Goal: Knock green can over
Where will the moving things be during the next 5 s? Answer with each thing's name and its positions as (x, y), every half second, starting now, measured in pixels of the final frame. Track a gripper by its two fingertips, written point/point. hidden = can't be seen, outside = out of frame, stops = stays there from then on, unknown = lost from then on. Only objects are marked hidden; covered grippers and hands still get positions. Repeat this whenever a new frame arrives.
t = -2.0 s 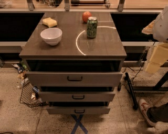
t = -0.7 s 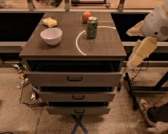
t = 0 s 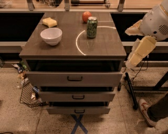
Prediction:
green can: (92, 27) (92, 27) (92, 27) (92, 27) (92, 27) (92, 27) (92, 27) (90, 27) (87, 26) (86, 27) (85, 27)
robot gripper with yellow fingers: (128, 66)/(126, 32) (123, 63)/(125, 33) (112, 52)/(121, 31) (109, 45)/(123, 28) (102, 40)/(120, 25) (95, 33)/(113, 19) (86, 27)/(103, 14) (79, 23)/(88, 15) (78, 23)/(85, 16) (78, 26)/(85, 17) (78, 29)/(86, 19)

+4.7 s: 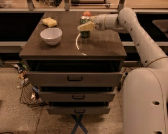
green can: (85, 27) (85, 27) (87, 27) (88, 24) (87, 15) (83, 22) (78, 29) (75, 35) (74, 38) (73, 41) (72, 43)
robot gripper with yellow fingers: (78, 28)/(86, 18) (78, 30)/(86, 19) (80, 28)/(86, 20) (82, 25)/(85, 18) (81, 20)/(82, 9) (78, 28)/(78, 18) (76, 36)/(75, 26) (74, 42)/(73, 33) (73, 45)/(72, 36) (71, 47)/(70, 37) (71, 49)/(69, 36)

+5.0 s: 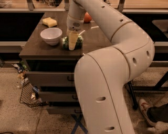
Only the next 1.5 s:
robot gripper with yellow fingers: (71, 49)/(69, 36) (73, 48)/(72, 35) (76, 47)/(75, 34) (77, 47)/(77, 33)

